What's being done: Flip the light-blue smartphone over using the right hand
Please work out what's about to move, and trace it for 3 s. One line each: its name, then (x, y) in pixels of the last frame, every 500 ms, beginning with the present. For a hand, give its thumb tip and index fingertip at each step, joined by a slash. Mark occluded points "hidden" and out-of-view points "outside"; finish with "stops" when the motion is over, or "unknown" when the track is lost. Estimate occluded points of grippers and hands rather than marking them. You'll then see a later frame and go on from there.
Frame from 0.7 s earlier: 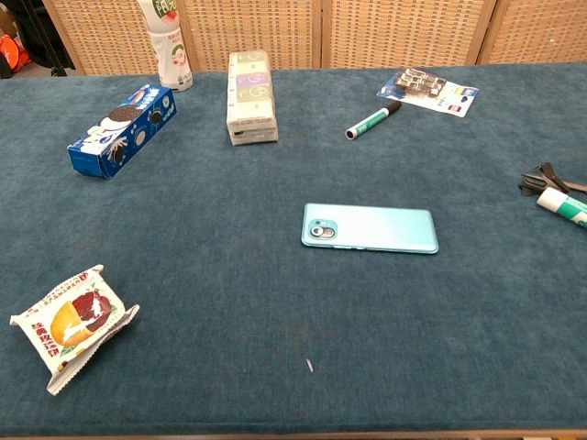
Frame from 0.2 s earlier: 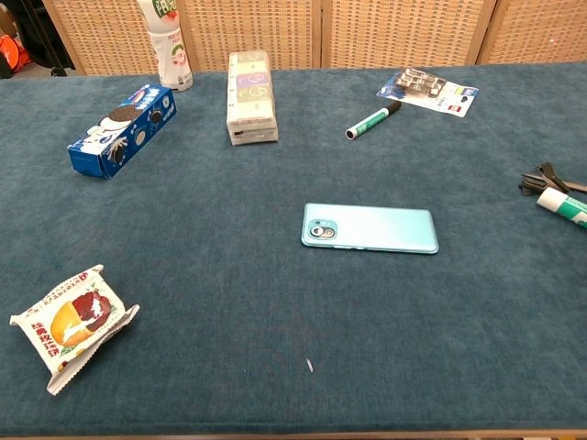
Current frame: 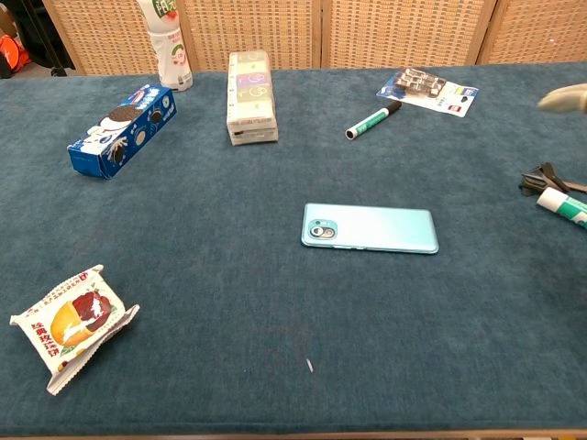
light-blue smartphone: (370, 228) (370, 228) (369, 227) (368, 225) (351, 212) (355, 174) (361, 185)
right robot hand: (585, 179)/(540, 105) (468, 236)/(423, 166) (413, 257)/(373, 198) (401, 254)/(368, 209) (382, 234)/(363, 208) (389, 167)/(375, 158) (406, 145)/(395, 124)

